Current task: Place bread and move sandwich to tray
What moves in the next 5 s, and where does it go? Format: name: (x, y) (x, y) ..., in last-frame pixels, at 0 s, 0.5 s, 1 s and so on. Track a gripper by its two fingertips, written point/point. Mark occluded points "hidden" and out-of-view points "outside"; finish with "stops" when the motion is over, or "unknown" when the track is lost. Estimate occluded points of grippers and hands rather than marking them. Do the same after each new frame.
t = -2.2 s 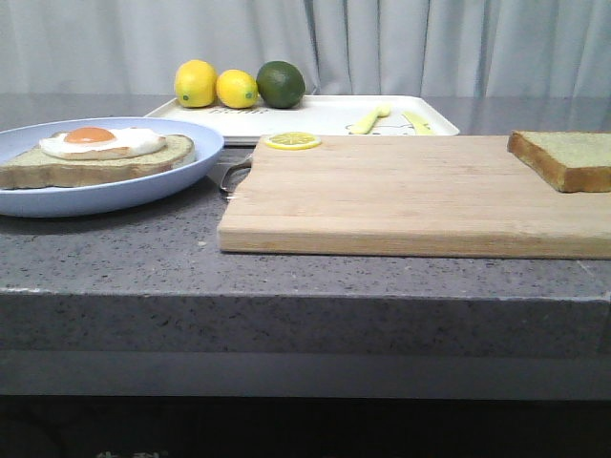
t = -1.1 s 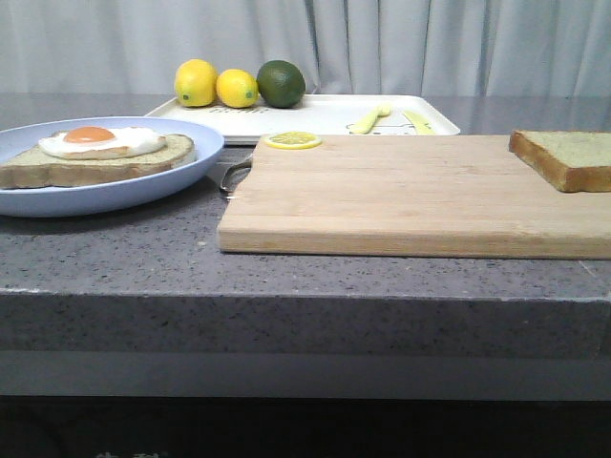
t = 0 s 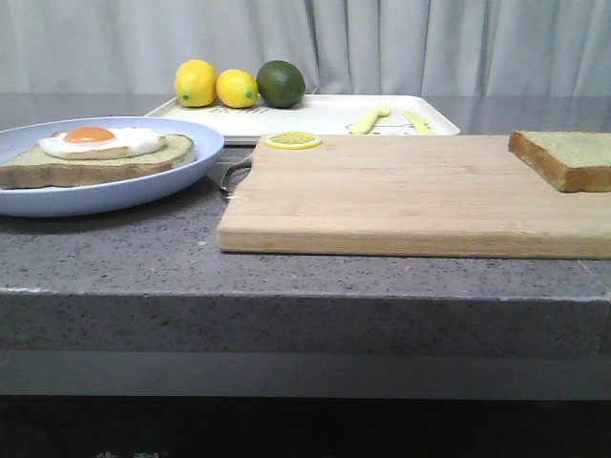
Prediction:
plain bread slice: (579, 160) (579, 160) (579, 160) (579, 160) (579, 160) (579, 160) (577, 160) (573, 158) (572, 129) (423, 39) (140, 5)

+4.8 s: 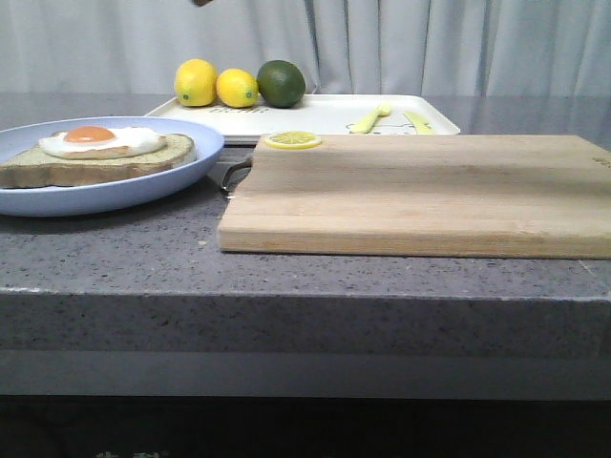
plain bread slice: (202, 2) (51, 10) (62, 83) (75, 109) (88, 118) (93, 122) (95, 123) (95, 123) (95, 123) (95, 123) (100, 122)
right gripper: outside outside (101, 52)/(122, 71) (99, 55)/(137, 94) (130, 44)/(185, 92) outside outside outside outside outside outside

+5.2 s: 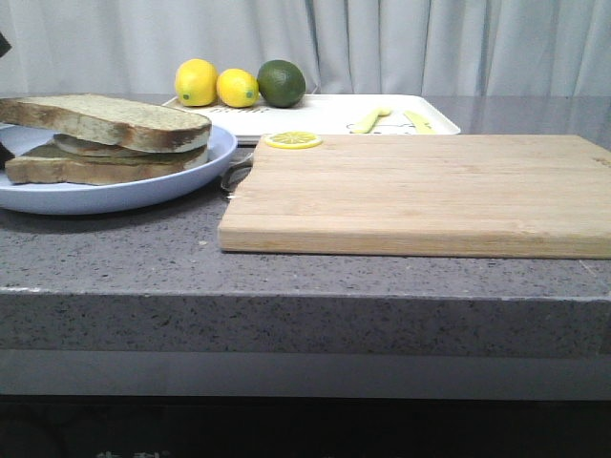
plain bread slice: (103, 121) (131, 47) (212, 26) (231, 64) (242, 82) (247, 84) stops
blue plate: (102, 165) (120, 89) (203, 63) (223, 96) (228, 112) stops
bread slice with fried egg: (109, 156) (128, 84) (212, 60) (232, 94) (238, 105) stops
left gripper: (14, 159)/(5, 177) (35, 60)/(24, 74) (126, 57)/(115, 66) (158, 93)/(144, 107) (176, 86)/(145, 117) outside outside outside outside outside outside

